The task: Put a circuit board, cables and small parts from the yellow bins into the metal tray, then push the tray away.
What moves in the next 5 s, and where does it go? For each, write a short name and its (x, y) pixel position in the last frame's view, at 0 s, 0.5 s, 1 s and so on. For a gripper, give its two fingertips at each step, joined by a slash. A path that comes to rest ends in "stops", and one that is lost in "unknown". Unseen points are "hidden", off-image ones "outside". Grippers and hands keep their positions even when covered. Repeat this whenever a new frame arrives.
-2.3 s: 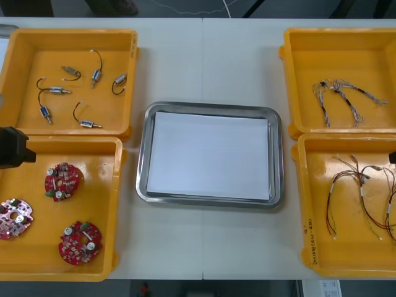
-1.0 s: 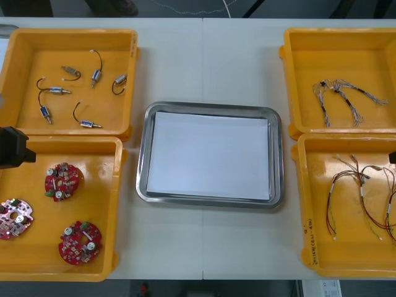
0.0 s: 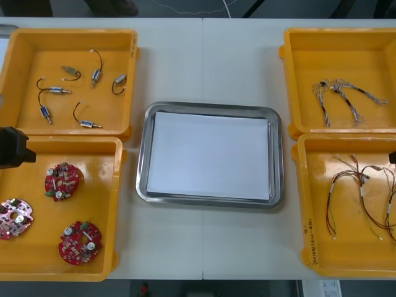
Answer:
robot's left gripper: (33, 159)/(8, 163) (33, 159)/(8, 163) (33, 159)/(8, 163) (33, 159)/(8, 163) (33, 164)/(8, 167) (32, 175)/(8, 179) (37, 188)/(15, 190) (33, 204)/(10, 202) (37, 207)/(16, 203) (32, 211)/(12, 207) (35, 217)/(17, 210)
robot's right gripper: (390, 160)/outside (390, 160)/outside (390, 160)/outside (390, 160)/outside (395, 162)/outside outside outside (383, 200)/outside (377, 210)/outside (375, 212)/(395, 217) (377, 214)/(391, 218)

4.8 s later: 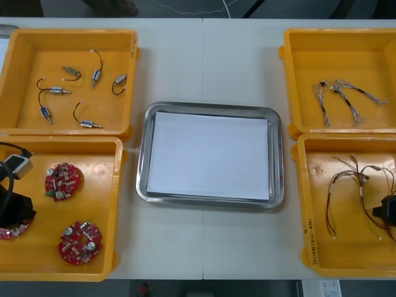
red round circuit board: (12, 218) (12, 219) (12, 220) (12, 217) (11, 215) (18, 194) (27, 170) (47, 149) (105, 146) (146, 150) (154, 158)
red, black and yellow cable: (388, 203) (389, 204) (393, 209) (394, 200) (395, 191) (389, 181) (383, 172) (377, 164) stops
robot's left gripper: (34, 215)/(15, 208) (39, 222)/(21, 216) (40, 228)/(22, 221) (33, 225)/(28, 223) (32, 217)/(27, 215) (9, 196)/(3, 194) (27, 171)/(21, 169) (65, 155)/(60, 152) (124, 152)/(118, 149) (165, 160)/(160, 157) (179, 176)/(175, 172)
robot's right gripper: (374, 213)/(394, 218) (384, 216)/(385, 217) (392, 223)/(393, 223) outside outside outside (394, 183)/(395, 183) (376, 173)/(377, 173) (373, 174)/(373, 174) (375, 173)/(376, 172) (376, 172)/(376, 172)

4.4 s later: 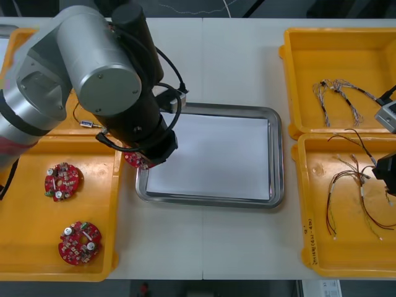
red round circuit board: (145, 148) (152, 156) (160, 164) (168, 171) stops
red, black and yellow cable: (376, 165) (376, 164) (376, 163) (376, 163) (346, 157) (311, 152) (264, 151) (238, 163) (226, 171) stops
robot's left gripper: (160, 157)/(155, 153) (176, 174)/(171, 170) (183, 178)/(178, 175) (188, 183)/(173, 171) (179, 169)/(163, 158) (154, 123)/(134, 117) (95, 112)/(74, 112) (59, 110)/(36, 112) (46, 105)/(23, 109) (47, 96)/(27, 103) (49, 97)/(31, 105)
robot's right gripper: (375, 173)/(375, 173) (375, 173)/(376, 172) (376, 171)/(377, 171) (379, 171)/(379, 171) (364, 161)/(364, 161) (313, 160)/(313, 159) (263, 151)/(263, 150) (240, 159)/(240, 158) (237, 173)/(237, 173) (238, 180)/(239, 168) (238, 182)/(240, 163)

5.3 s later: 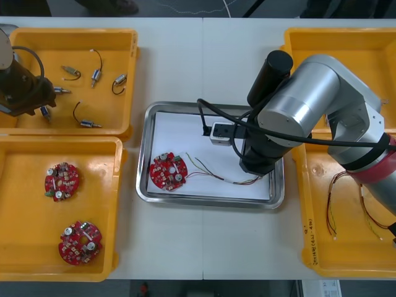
small metal solenoid with wire: (45, 109) (45, 109) (47, 105) (49, 101) (51, 98) (62, 90) (73, 82) (98, 87) (133, 101) (167, 116) (168, 122)
small metal solenoid with wire: (54, 88) (54, 88) (58, 91) (62, 93) (66, 96) (70, 98) (73, 100) hidden hidden hidden hidden
robot's left gripper: (54, 106)/(36, 113) (60, 112)/(42, 119) (54, 112)/(49, 114) (54, 113)/(49, 115) (56, 101)/(51, 103) (59, 89)/(53, 90) (68, 81)/(61, 82) (112, 86)/(105, 86) (156, 104)/(150, 104) (172, 121)/(167, 120) (174, 125)/(168, 124)
robot's right gripper: (245, 168)/(249, 149) (270, 143)/(276, 123) (298, 113)/(308, 94) (347, 96)/(363, 80) (374, 106)/(392, 93) (385, 93)/outside (378, 95)/(391, 82) (373, 84)/(388, 73) (366, 90)/(382, 80) (357, 92)/(373, 84) (355, 98)/(371, 90)

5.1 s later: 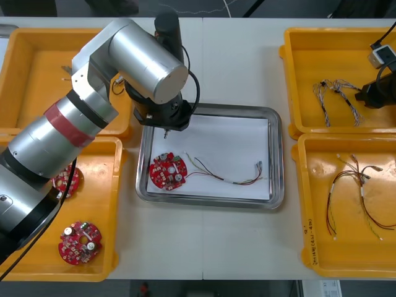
small metal solenoid with wire: (168, 123) (167, 129) (174, 130) stops
white and black twisted cable: (361, 92) (361, 92) (361, 92) (361, 92) (361, 92) (362, 88) (364, 82) (372, 80) (373, 75) (357, 65) (320, 80)
robot's left gripper: (173, 127)/(167, 126) (172, 133)/(166, 132) (179, 133)/(160, 130) (174, 124)/(155, 123) (147, 103)/(125, 103) (107, 77)/(85, 81) (67, 75)/(44, 82) (61, 83)/(41, 91) (63, 72)/(45, 82) (68, 69)/(52, 79) (79, 70)/(64, 80)
robot's right gripper: (355, 98)/(371, 91) (356, 98)/(372, 91) (357, 99)/(373, 94) (359, 99)/(372, 95) (364, 98)/(368, 97) (367, 97)/(367, 97) (377, 83)/(377, 83) (386, 79)/(386, 79) (391, 70)/(391, 70) (379, 54)/(379, 54) (337, 73)/(338, 73)

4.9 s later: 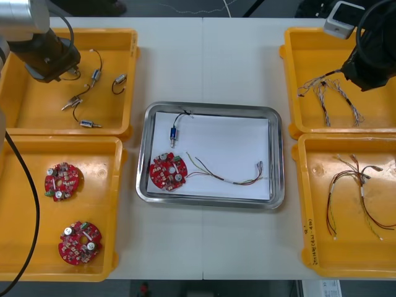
small metal solenoid with wire: (71, 72) (71, 72) (72, 71) (72, 71) (72, 71) (69, 72) (67, 73) (62, 71) (57, 65) (67, 60) (85, 62)
white and black twisted cable: (328, 76) (289, 94) (252, 121) (232, 139) (226, 139) (225, 142) (228, 143) stops
robot's left gripper: (77, 70)/(62, 80) (80, 69)/(65, 79) (80, 62)/(65, 71) (79, 57)/(64, 66) (78, 65)/(64, 74) (79, 68)/(64, 77) (74, 72)/(70, 75) (75, 76)/(71, 78) (63, 65)/(58, 68) (71, 63)/(66, 65) (126, 66)/(121, 68)
robot's right gripper: (345, 71)/(345, 71) (301, 87)/(302, 87) (257, 114)/(257, 114) (232, 134)/(232, 134) (229, 137)/(230, 137) (235, 141)/(235, 140) (242, 150)/(242, 132) (246, 150)/(246, 131) (266, 137)/(268, 114) (289, 126)/(301, 108) (329, 131)/(349, 122)

